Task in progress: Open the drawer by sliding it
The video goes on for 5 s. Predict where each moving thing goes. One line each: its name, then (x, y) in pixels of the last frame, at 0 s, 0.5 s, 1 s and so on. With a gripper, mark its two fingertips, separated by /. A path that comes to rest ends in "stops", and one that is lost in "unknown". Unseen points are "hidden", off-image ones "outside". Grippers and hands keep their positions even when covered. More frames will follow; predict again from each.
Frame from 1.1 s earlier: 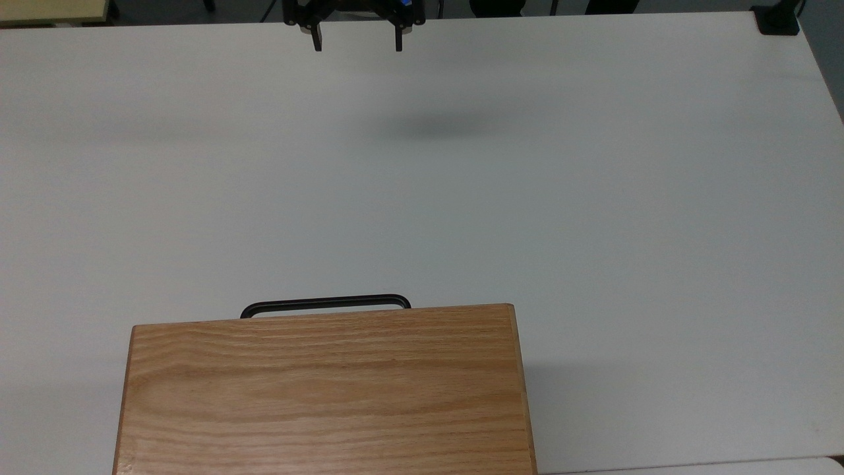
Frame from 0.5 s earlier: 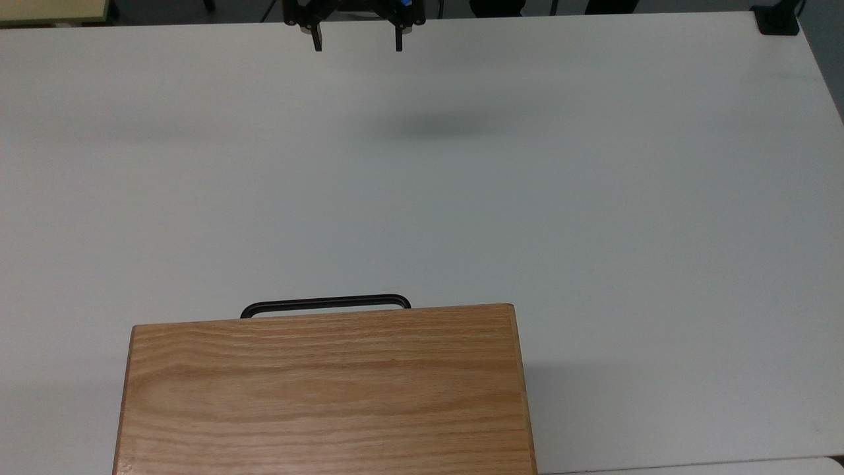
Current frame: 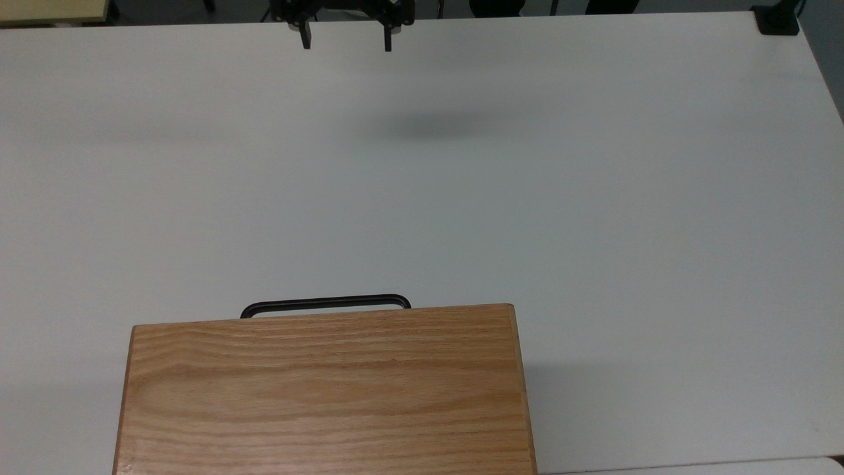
gripper: (311, 44)/(384, 46) (304, 38)/(373, 57) (317, 86)/(360, 126) (322, 171)/(330, 213) (326, 233)/(315, 267) (326, 264)/(315, 290) (328, 293)/(319, 312) (330, 296)/(321, 311) (331, 300)/(325, 313) (333, 303)/(328, 315) (326, 307)/(322, 314)

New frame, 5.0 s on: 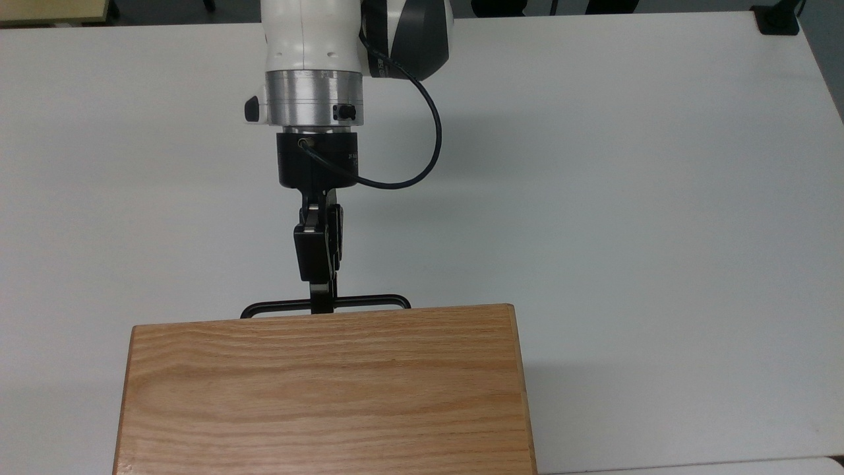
wooden drawer with black handle: (331, 426) (332, 425) (332, 412) (333, 368) (334, 307) (332, 265) (331, 246) (331, 237) stops
gripper: (326, 307)/(323, 314) (322, 307)/(320, 312) (323, 304)/(320, 309) (324, 255)/(322, 259) (326, 197)/(324, 200) (328, 159)/(326, 162) (327, 132)/(324, 139) (318, 97)/(313, 117) (313, 22)/(325, 62) outside/(382, 17) outside

